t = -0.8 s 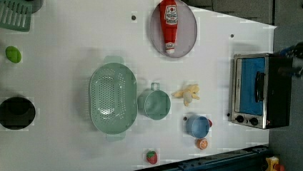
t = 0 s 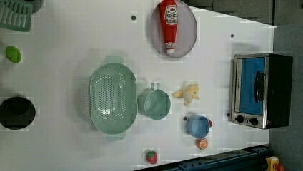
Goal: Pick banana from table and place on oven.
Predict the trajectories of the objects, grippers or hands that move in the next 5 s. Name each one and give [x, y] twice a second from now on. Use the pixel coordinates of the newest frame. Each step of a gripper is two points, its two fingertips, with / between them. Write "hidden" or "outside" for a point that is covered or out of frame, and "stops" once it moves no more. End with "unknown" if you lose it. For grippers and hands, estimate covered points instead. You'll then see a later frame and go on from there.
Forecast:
plush peeled banana: [187, 94] [187, 94] [188, 94] [188, 95] [188, 96] [188, 96] [202, 89] [234, 91] [294, 85] [293, 89] [291, 93]
black two-finger gripper: outside outside [211, 91]/[224, 106] [200, 93]/[212, 104] [190, 94]/[201, 102] [183, 95]/[190, 99] [197, 87]/[202, 90] [228, 89]/[234, 92] [292, 81]/[296, 87] [289, 86]/[294, 90] [286, 91]/[291, 94]

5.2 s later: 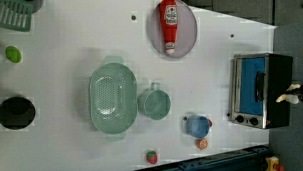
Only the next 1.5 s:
plush peeled banana: [291, 94] [288, 87] stops
black two-finger gripper: [285, 93]/[290, 95] [291, 82]/[302, 96] outside outside

